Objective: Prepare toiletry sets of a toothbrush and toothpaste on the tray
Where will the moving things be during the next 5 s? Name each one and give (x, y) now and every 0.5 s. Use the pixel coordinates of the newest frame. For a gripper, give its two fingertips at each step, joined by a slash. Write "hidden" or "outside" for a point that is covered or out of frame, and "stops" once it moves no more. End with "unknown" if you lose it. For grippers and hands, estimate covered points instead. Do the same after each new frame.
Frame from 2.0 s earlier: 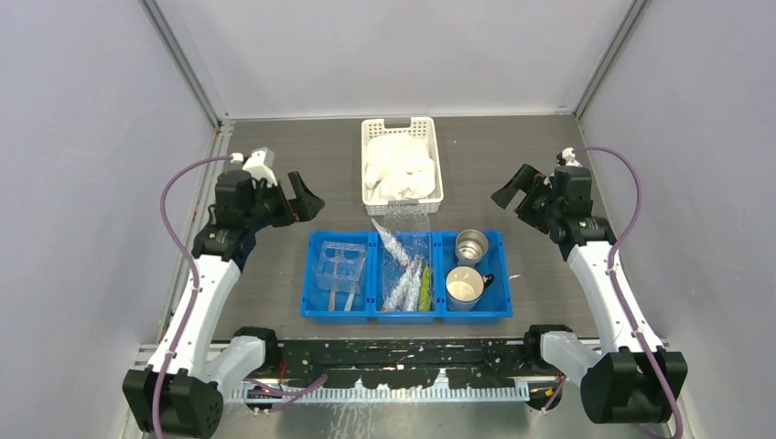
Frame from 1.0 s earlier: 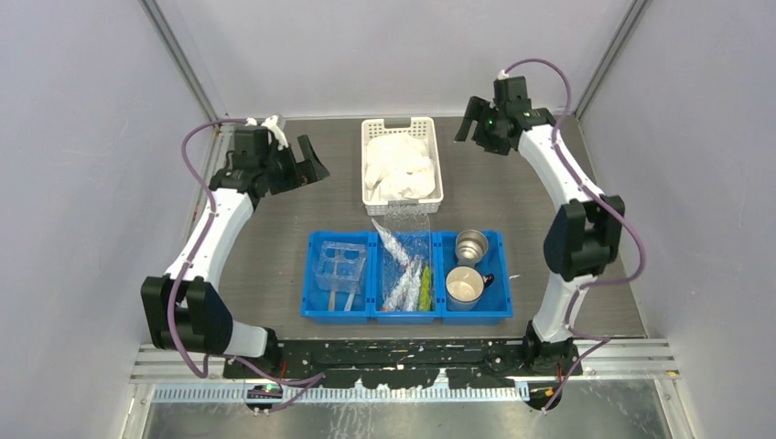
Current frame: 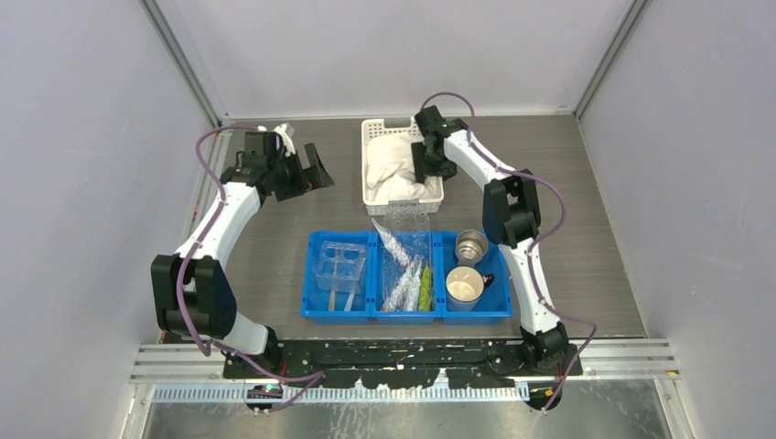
white perforated basket with white cloths: (401, 165) (458, 154) (511, 137) (559, 130) stops
robot's left gripper: (305, 192)/(333, 182) (305, 193)/(333, 183) (307, 195)/(335, 185) (309, 197)/(336, 187) (310, 199)/(337, 189) (308, 199)/(336, 190) (296, 218)/(324, 210) (292, 254)/(316, 246) (292, 264)/(313, 258) (296, 267)/(315, 262) (306, 270)/(312, 268)
robot's right gripper: (423, 182)/(443, 179) (475, 176)/(478, 177) (522, 167)/(524, 169) (548, 163)/(548, 166) (547, 138)/(552, 160) (560, 109)/(573, 139) (492, 174)/(519, 192) (480, 231)/(509, 239) (490, 247)/(516, 252) (489, 257)/(512, 262) (496, 273)/(506, 275)

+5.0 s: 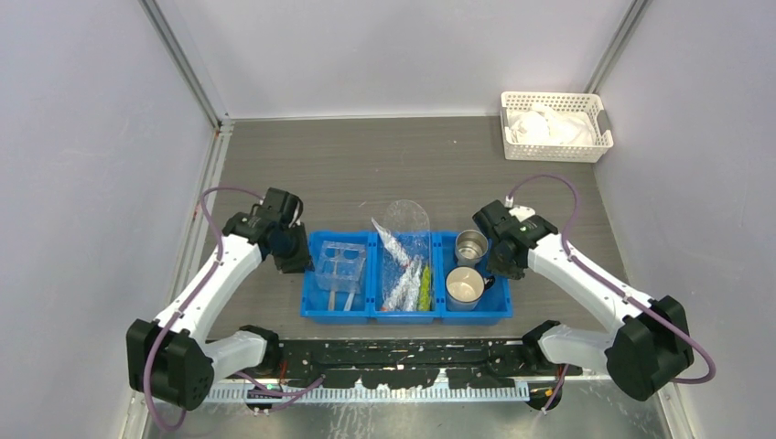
blue three-compartment bin with toiletries: (406, 276) (406, 270) (407, 239) (408, 229) (412, 218) (413, 216) (413, 216) (412, 217) (403, 220) stops
clear textured oval tray: (406, 252) (406, 247) (411, 216) (419, 208) (426, 199) (428, 196) (428, 196) (427, 197) (420, 201) stops
robot's left gripper: (305, 270)/(312, 268) (309, 260)/(312, 259) (318, 213)/(321, 213) (331, 184)/(335, 184) (348, 161)/(354, 159) (334, 160)/(345, 157) (336, 182)/(337, 182) (348, 194)/(349, 193) (356, 166)/(356, 165) (349, 172)/(351, 171) (314, 176)/(323, 174)
robot's right gripper: (496, 273)/(506, 275) (497, 272)/(506, 274) (495, 250)/(503, 252) (490, 258)/(494, 260) (470, 263)/(489, 276) (472, 230)/(485, 234) (474, 255)/(475, 255) (467, 268)/(468, 268) (441, 283)/(441, 283) (424, 286)/(425, 286) (424, 286)/(425, 286)

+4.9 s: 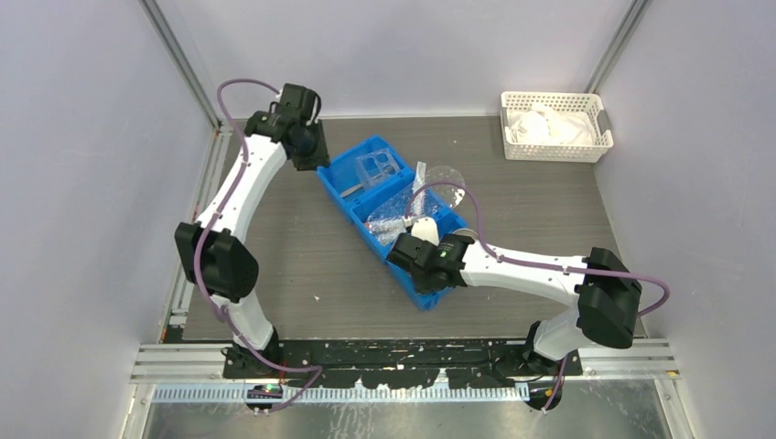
blue three-compartment bin with toiletries: (399, 222) (399, 223) (398, 224) (402, 233) (405, 232) (415, 215) stops
clear textured oval tray: (416, 204) (416, 205) (417, 208) (428, 231) (427, 234) (434, 224) stops
robot's left gripper: (317, 168)/(327, 166) (309, 204)/(311, 204) (328, 166)/(330, 166) (376, 172)/(377, 172) (399, 168)/(401, 167) (348, 121)/(350, 120) (304, 137)/(338, 125) (282, 228)/(317, 208) (305, 262)/(338, 245) (332, 259)/(366, 247) (342, 245)/(376, 235)
robot's right gripper: (424, 286)/(425, 286) (423, 287)/(424, 287) (394, 294)/(395, 293) (353, 287)/(354, 286) (335, 270)/(336, 270) (356, 238)/(357, 238) (388, 196)/(423, 187) (466, 101)/(500, 108) (457, 121)/(485, 131) (465, 142)/(492, 152) (463, 145)/(489, 156)

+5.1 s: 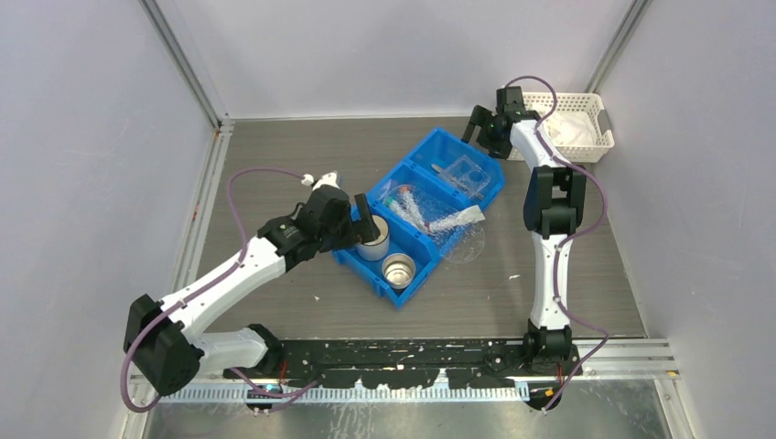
blue three-compartment bin with toiletries: (416, 215) (413, 219) (407, 229) (407, 230) (404, 233) (404, 233) (404, 233) (405, 237) (407, 242) (410, 246) (408, 238)
clear textured oval tray: (434, 223) (430, 228) (424, 240) (424, 240) (422, 241) (422, 241) (422, 241) (421, 246) (419, 253) (415, 262) (408, 256)
robot's left gripper: (343, 239)/(377, 230) (327, 231)/(360, 220) (326, 218)/(360, 209) (321, 212)/(355, 201) (324, 233)/(356, 222) (325, 237)/(357, 226) (326, 249)/(357, 236) (323, 257)/(356, 244) (327, 252)/(360, 241) (327, 226)/(360, 217) (332, 209)/(364, 201)
robot's right gripper: (463, 144)/(489, 155) (470, 154)/(496, 167) (476, 172)/(504, 185) (463, 129)/(490, 139) (421, 140)/(448, 144) (414, 147)/(441, 148) (414, 147)/(442, 147) (414, 148)/(442, 147) (426, 162)/(455, 160) (443, 182)/(474, 179) (451, 185)/(482, 184)

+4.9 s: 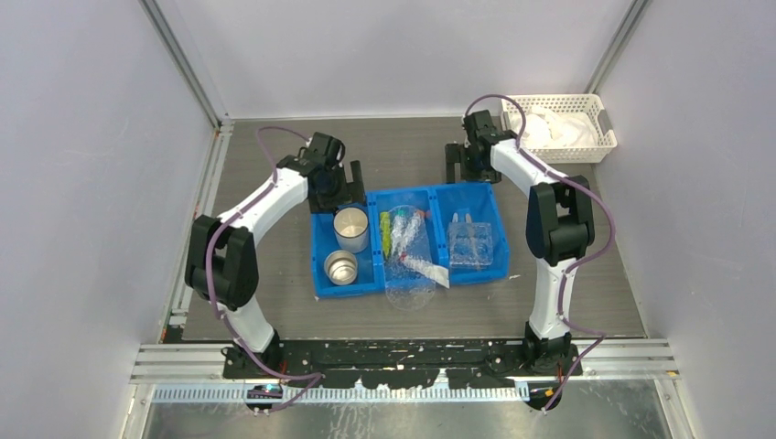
blue three-compartment bin with toiletries: (409, 239) (405, 230) (405, 230) (405, 230) (405, 230) (405, 220) (403, 205) (400, 197) (400, 195) stops
clear textured oval tray: (409, 257) (403, 249) (403, 249) (403, 249) (403, 249) (404, 238) (403, 222) (398, 213) (398, 210) stops
robot's left gripper: (332, 211)/(364, 203) (328, 190)/(360, 181) (321, 171)/(355, 162) (321, 199)/(356, 197) (324, 199)/(359, 198) (330, 183)/(364, 183) (328, 176)/(361, 174) (329, 165)/(361, 163) (329, 161)/(360, 160) (323, 152)/(356, 151) (310, 170)/(344, 163)
robot's right gripper: (451, 185)/(482, 184) (449, 172)/(479, 175) (456, 152)/(491, 155) (442, 198)/(476, 196) (443, 200)/(477, 199) (445, 189)/(478, 189) (436, 169)/(467, 170) (436, 165)/(467, 167) (436, 160)/(466, 163) (441, 152)/(473, 155) (459, 166)/(481, 186)

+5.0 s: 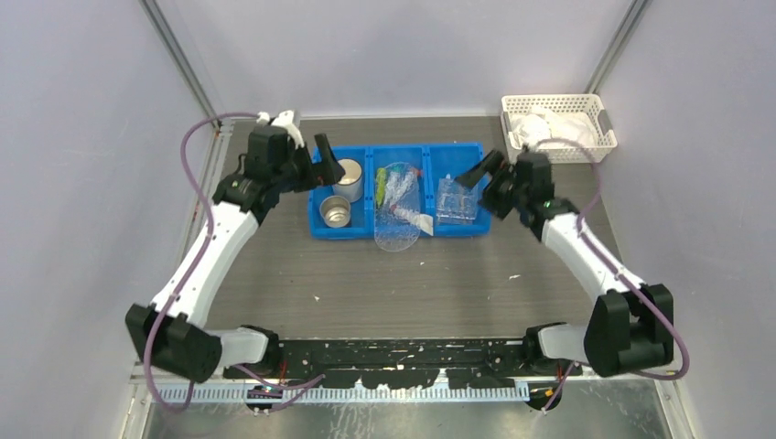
clear textured oval tray: (398, 206) (398, 206) (398, 206) (395, 204) (404, 207) (396, 273) (380, 309) (372, 310) stops
robot's left gripper: (309, 178)/(343, 171) (303, 213)/(335, 205) (302, 217)/(335, 208) (304, 220)/(336, 211) (304, 220)/(336, 212) (303, 218)/(336, 209) (303, 218)/(335, 209) (306, 221)/(338, 212) (305, 221)/(338, 212) (302, 226)/(335, 216) (299, 226)/(333, 217)
robot's right gripper: (456, 179)/(476, 200) (432, 214)/(446, 233) (412, 226)/(421, 237) (404, 225)/(405, 225) (421, 223)/(422, 224) (424, 286)/(425, 287) (408, 311)/(409, 311) (416, 302)/(434, 307) (407, 311)/(436, 302) (385, 354)/(413, 334) (353, 365)/(380, 343)

